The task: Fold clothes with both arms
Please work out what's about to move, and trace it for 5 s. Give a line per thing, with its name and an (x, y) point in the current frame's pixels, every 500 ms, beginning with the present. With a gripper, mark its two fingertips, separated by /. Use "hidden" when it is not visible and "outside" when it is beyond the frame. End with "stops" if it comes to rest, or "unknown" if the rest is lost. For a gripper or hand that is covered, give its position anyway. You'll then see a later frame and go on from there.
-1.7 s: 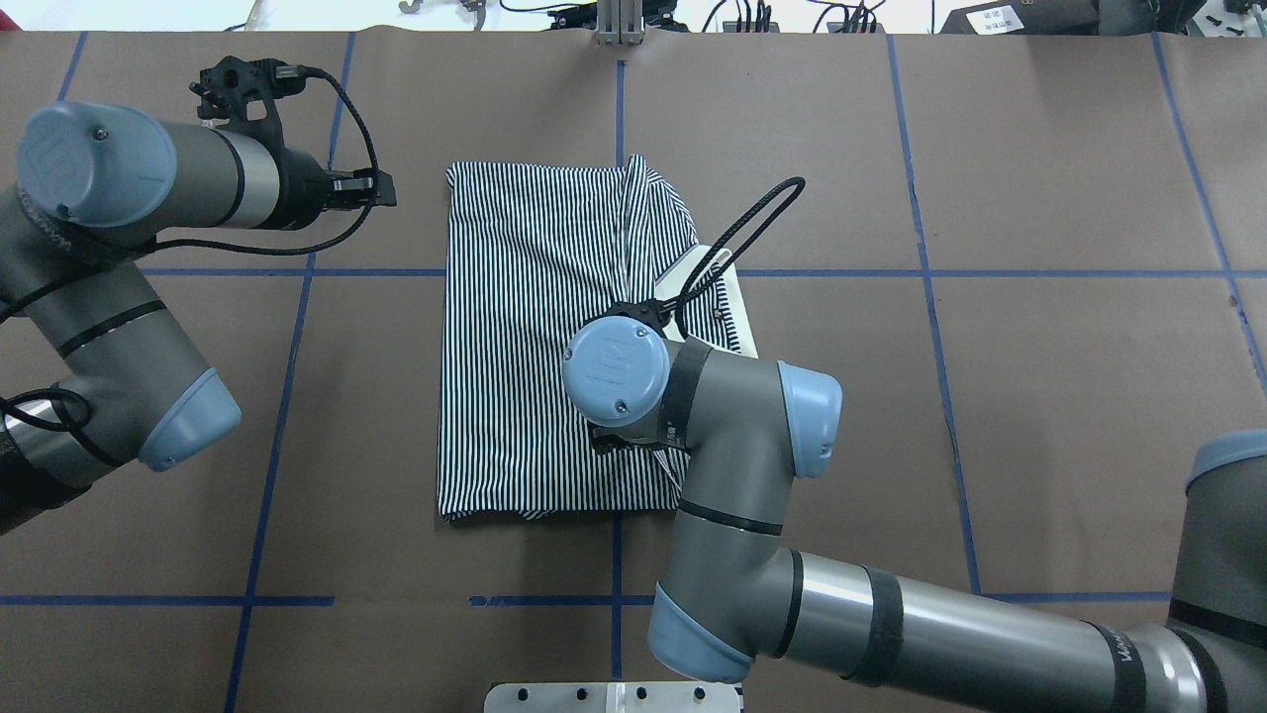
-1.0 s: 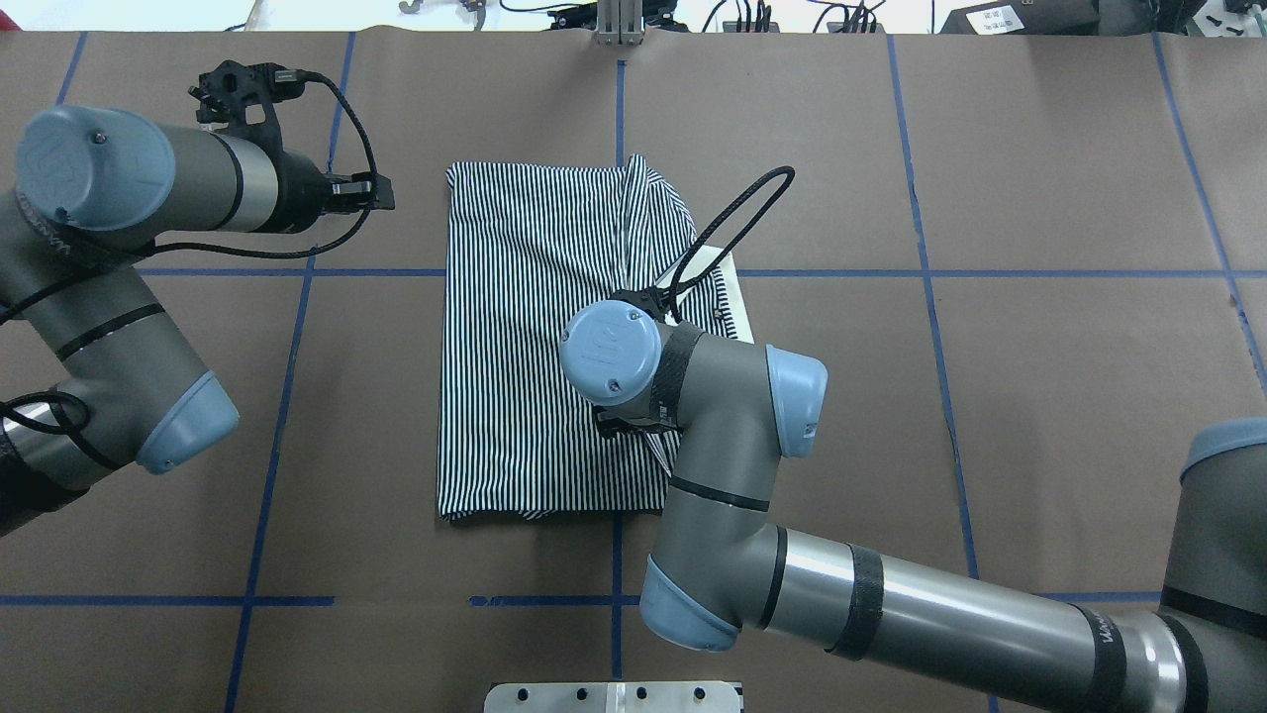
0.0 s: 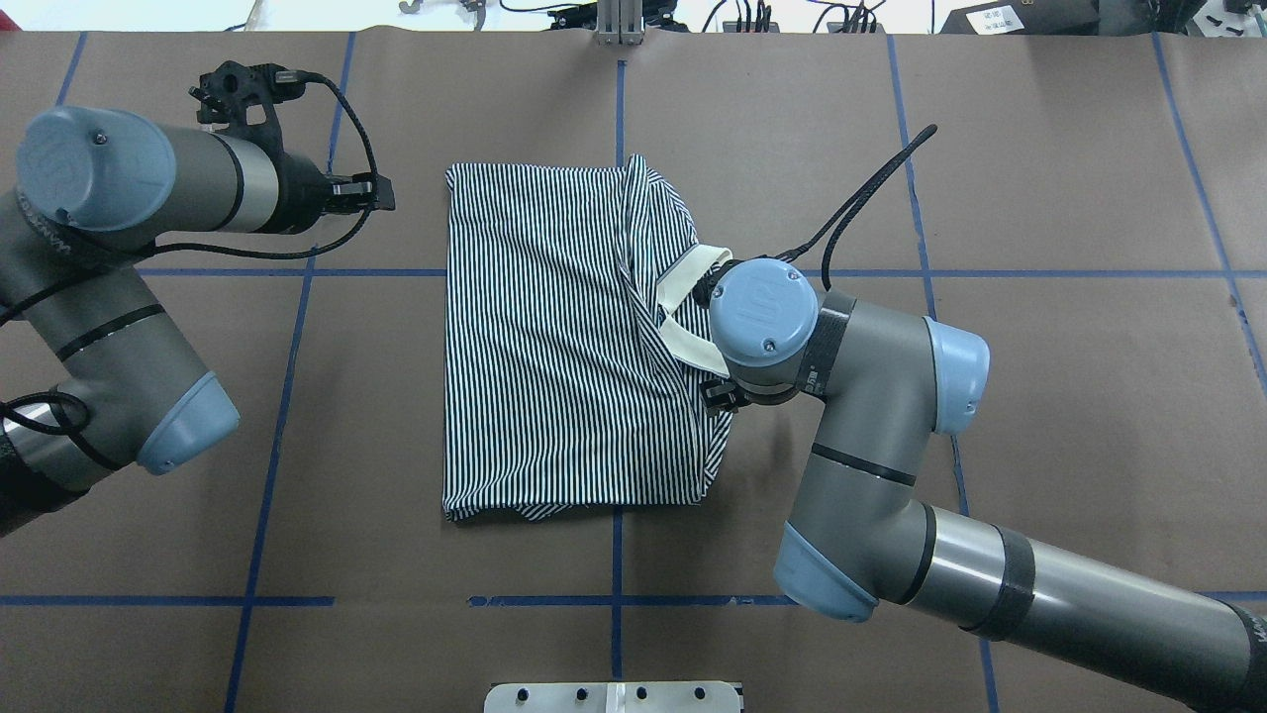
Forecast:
robot's right gripper: (732, 404)/(802, 378) (668, 356)/(738, 338) (626, 319)/(693, 306) (678, 294)/(744, 279) (704, 284)/(773, 271) (660, 356)/(729, 369) (664, 429)/(717, 463) (665, 454)/(708, 490) (670, 456)/(713, 491) (674, 459)/(713, 490) (695, 473)/(700, 477)

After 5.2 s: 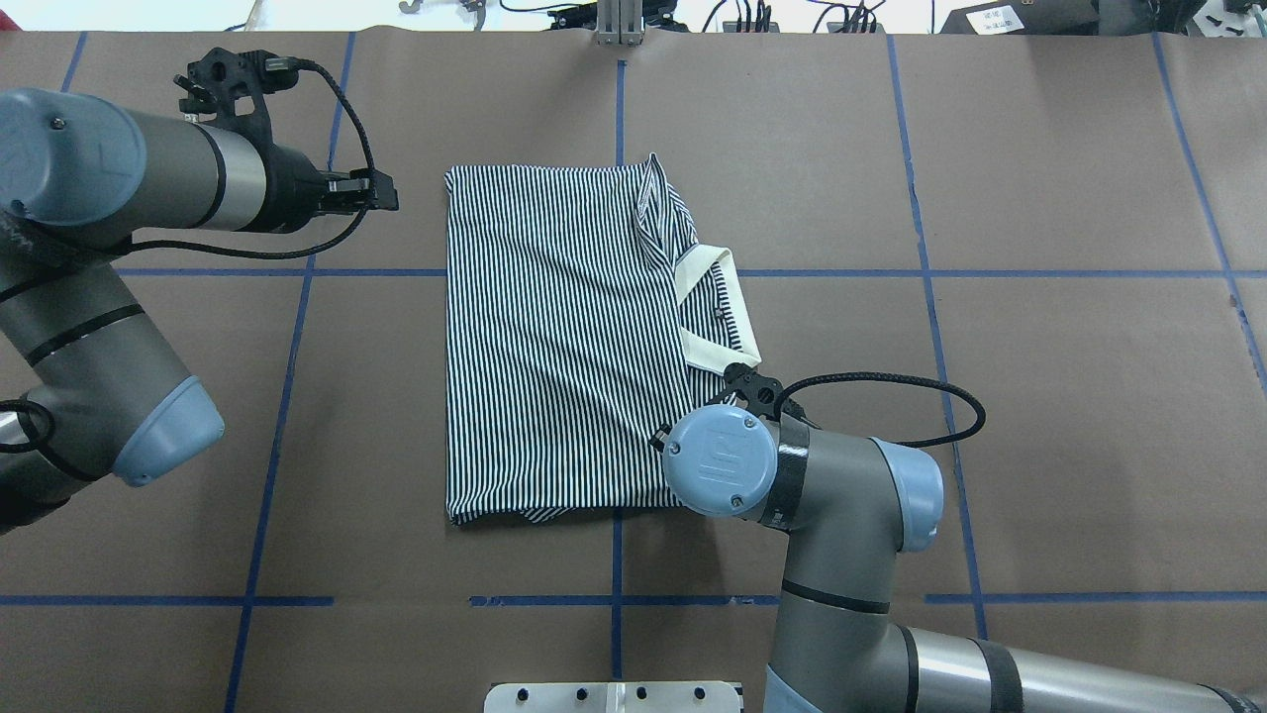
striped shirt with white collar: (582, 347) (584, 350) (586, 354) (586, 355) (586, 355) (587, 355) (588, 356) (600, 350) (613, 341) (612, 327) (612, 318)
robot's left gripper: (354, 204)/(396, 199) (371, 273)/(414, 259) (408, 448)/(455, 422) (438, 518)/(485, 494) (449, 528)/(487, 509) (461, 531)/(482, 521) (474, 528)/(475, 527) (474, 530)/(475, 529) (465, 383)/(467, 383) (465, 292)/(466, 291) (476, 258)/(477, 258)
robot's right gripper: (696, 472)/(698, 474) (698, 473)/(700, 474) (705, 475)/(706, 477) (704, 476)/(706, 478) (706, 475)/(708, 477) (706, 475)/(708, 477) (707, 475)/(709, 477) (737, 516)/(739, 518) (736, 372)/(738, 375) (694, 262)/(696, 264) (682, 228)/(685, 231)

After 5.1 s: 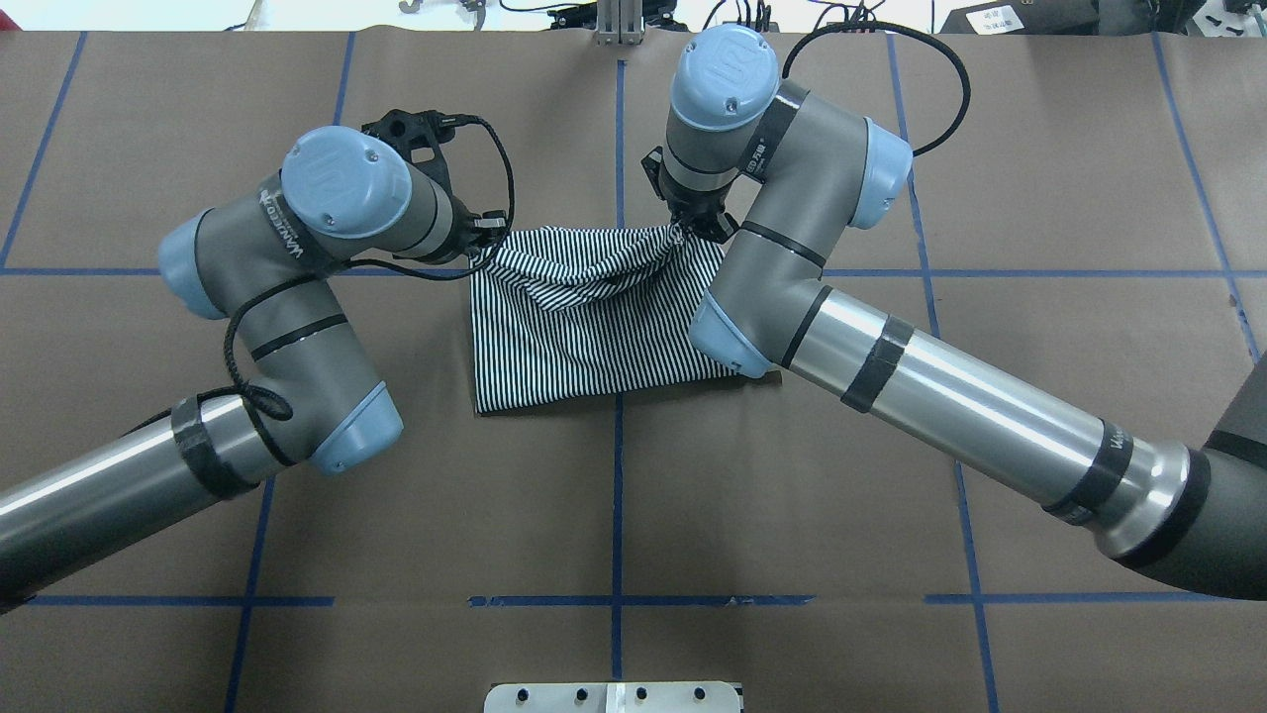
striped shirt with white collar: (612, 317) (600, 300) (592, 287) stops
robot's left gripper: (473, 244)/(474, 244) (448, 162)/(465, 160) (459, 201)/(500, 193) (530, 257)/(531, 257) (544, 242)/(544, 242) (545, 160)/(545, 160) (550, 119)/(550, 119) (549, 167)/(549, 167) (561, 224)/(561, 224) (539, 239)/(539, 239) (525, 219)/(525, 219)
robot's right gripper: (680, 220)/(683, 224) (670, 160)/(710, 192) (692, 152)/(747, 195) (709, 159)/(763, 204) (712, 163)/(767, 207) (723, 169)/(778, 214) (713, 177)/(768, 223) (678, 197)/(730, 242) stops

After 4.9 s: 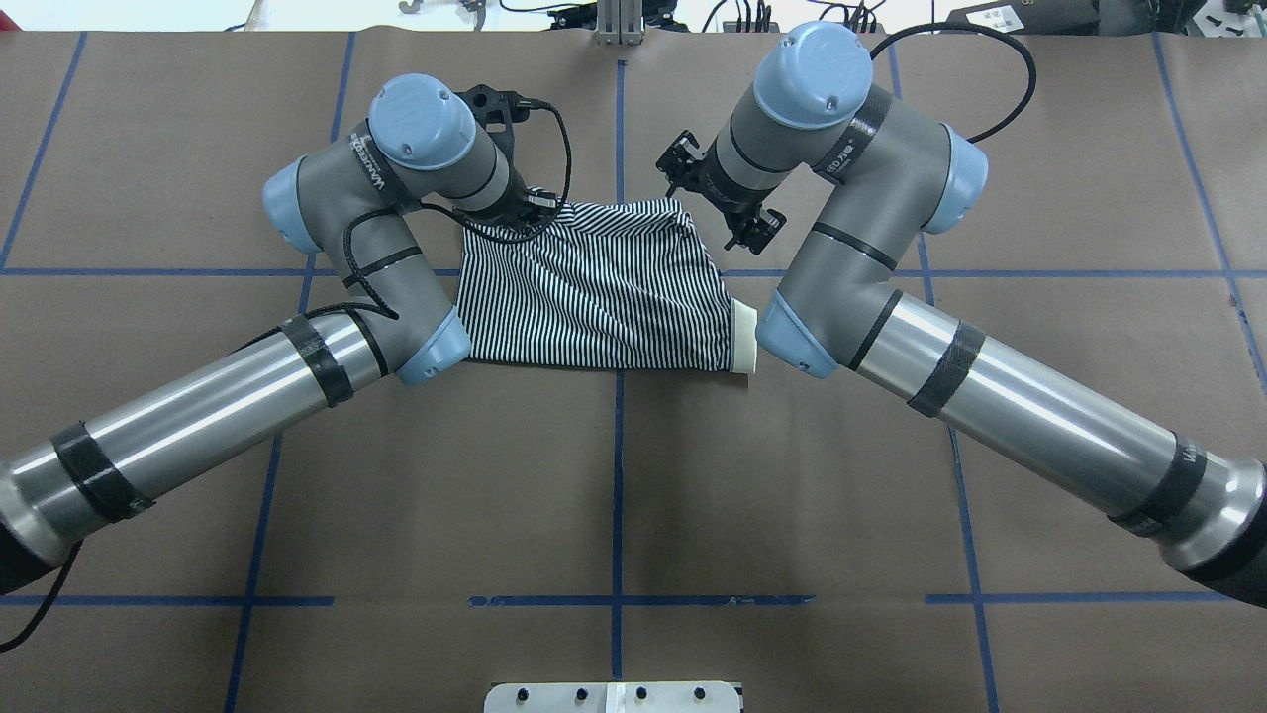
striped shirt with white collar: (592, 287) (592, 287) (592, 287) (592, 287) (592, 287) (592, 286) (628, 242) stops
robot's left gripper: (527, 226)/(527, 226) (522, 175)/(522, 175) (517, 129)/(517, 129) (477, 104)/(477, 104) (443, 112)/(443, 112) (436, 114)/(437, 114) (431, 116)/(432, 116) (412, 129)/(412, 129) (309, 144)/(310, 144) (82, 121)/(86, 123) outside
robot's right gripper: (673, 195)/(726, 242) (678, 199)/(730, 247) (677, 216)/(729, 263) (645, 247)/(681, 280) (629, 256)/(629, 256) (633, 241)/(633, 241) (702, 166)/(702, 166) (759, 104)/(759, 105) (920, 105)/(944, 119) (1113, 144)/(1177, 163) outside

